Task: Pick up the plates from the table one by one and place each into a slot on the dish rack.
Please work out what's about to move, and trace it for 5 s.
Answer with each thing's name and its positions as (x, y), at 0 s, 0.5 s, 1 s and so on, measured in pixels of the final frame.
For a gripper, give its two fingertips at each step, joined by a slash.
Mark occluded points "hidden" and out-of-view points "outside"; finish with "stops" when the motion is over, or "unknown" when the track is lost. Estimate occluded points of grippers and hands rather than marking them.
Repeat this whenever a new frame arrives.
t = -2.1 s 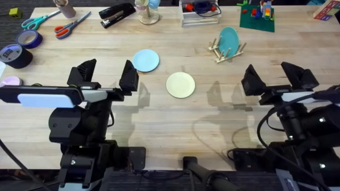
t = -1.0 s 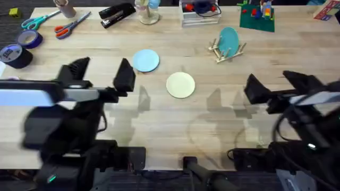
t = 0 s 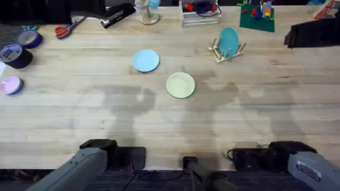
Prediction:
robot's left gripper: (46, 11)/(96, 9) (55, 9)/(102, 8) (79, 12)/(80, 12) (116, 20)/(116, 20) (150, 51)/(150, 51) (164, 67)/(164, 67) (169, 75)/(169, 75) (170, 78)/(170, 78) (174, 81)/(174, 81) stops
robot's right gripper: (290, 40)/(333, 37) (284, 42)/(325, 39) (284, 42)/(325, 39) (284, 42)/(325, 39) (284, 42)/(325, 39) (284, 42)/(325, 39) (284, 42)/(325, 39) (284, 42)/(325, 39) (284, 42)/(325, 39) (266, 50)/(299, 52) (227, 64)/(245, 74)

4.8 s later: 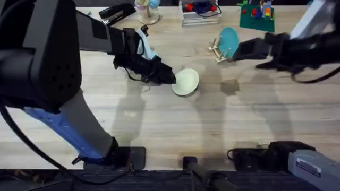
cream plate: (185, 82) (185, 82) (185, 82) (185, 82) (185, 82) (187, 78) (192, 72) (196, 65) (222, 54) (253, 41) (260, 38)
robot's left gripper: (174, 81)/(174, 81) (174, 81)/(174, 81) (174, 81)/(174, 81) (174, 81)/(174, 81) (174, 81)/(174, 81) (174, 80)/(174, 80) (173, 80)/(173, 80) (165, 73)/(165, 73) (142, 64)/(142, 64) (117, 51)/(117, 51) (110, 39)/(110, 39)
robot's right gripper: (236, 58)/(258, 66) (219, 65)/(235, 75) (200, 65)/(215, 75) (182, 78)/(198, 85) (183, 78)/(196, 84) (187, 83)/(187, 83) (187, 83)/(187, 83) (196, 69)/(196, 69) (217, 66)/(218, 66) (256, 43)/(256, 43) (263, 39)/(263, 39)

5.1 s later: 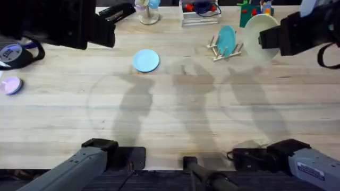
cream plate: (262, 38) (263, 36) (262, 28) (258, 23) (254, 19) (250, 15) (248, 13) (248, 13) (248, 13) (240, 17) (233, 22)
robot's left gripper: (110, 39)/(110, 39) (91, 36)/(129, 42) stops
robot's right gripper: (265, 39)/(265, 39) (267, 37)/(267, 37) (266, 30)/(266, 30) (261, 25)/(261, 25) (256, 25)/(257, 25) (254, 19)/(254, 19) (254, 12)/(254, 12) (254, 12)/(254, 12) (253, 12)/(253, 12) (244, 17)/(244, 17) (237, 23)/(237, 23)

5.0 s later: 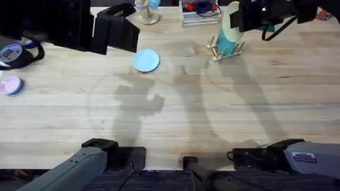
cream plate: (233, 22) (230, 25) (227, 29) (226, 31) (225, 32) (226, 33) (225, 36) (224, 39) (223, 41) stops
robot's right gripper: (237, 23)/(237, 23) (234, 26)/(234, 26) (231, 28)/(231, 28) (229, 31)/(229, 31) (228, 32)/(228, 32) (228, 34)/(228, 33) (227, 37)/(227, 37) (226, 38)/(226, 38) (225, 41)/(226, 40) (224, 41)/(227, 40) (232, 25)/(236, 24)

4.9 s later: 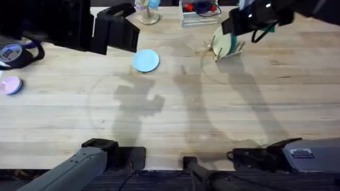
robot's left gripper: (91, 36)/(129, 42) (91, 36)/(129, 42) (91, 36)/(129, 42) (91, 35)/(129, 41) (91, 37)/(129, 44) (107, 48)/(111, 49) (109, 52)/(110, 52) (120, 47)/(120, 47) (123, 51)/(123, 51) (130, 54)/(130, 54) (134, 53)/(134, 53)
robot's right gripper: (229, 30)/(232, 29) (245, 26)/(257, 23) (256, 26)/(292, 18) stops

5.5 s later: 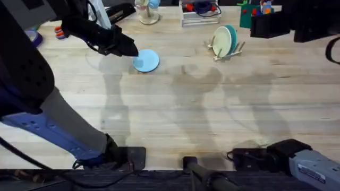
light blue plate: (146, 60) (146, 60) (146, 60) (146, 59) (147, 58) (146, 57) (145, 57) (145, 57) (145, 56) (145, 54) (146, 53)
robot's left gripper: (136, 53)/(136, 53) (135, 55)/(135, 55) (134, 55)/(134, 55) (138, 59)/(138, 59) (138, 60)/(138, 60) (138, 59)/(138, 59) (137, 52)/(137, 52) (134, 43)/(134, 43) (132, 44)/(132, 44) (138, 55)/(138, 55) (138, 54)/(138, 54)
robot's right gripper: (257, 25)/(294, 17) (257, 25)/(294, 17) (257, 25)/(294, 17) (257, 25)/(294, 17) (237, 30)/(271, 21) (237, 27)/(271, 19) (237, 27)/(271, 19) (237, 28)/(271, 20) (237, 28)/(271, 19) (237, 28)/(271, 20) (235, 26)/(268, 20)

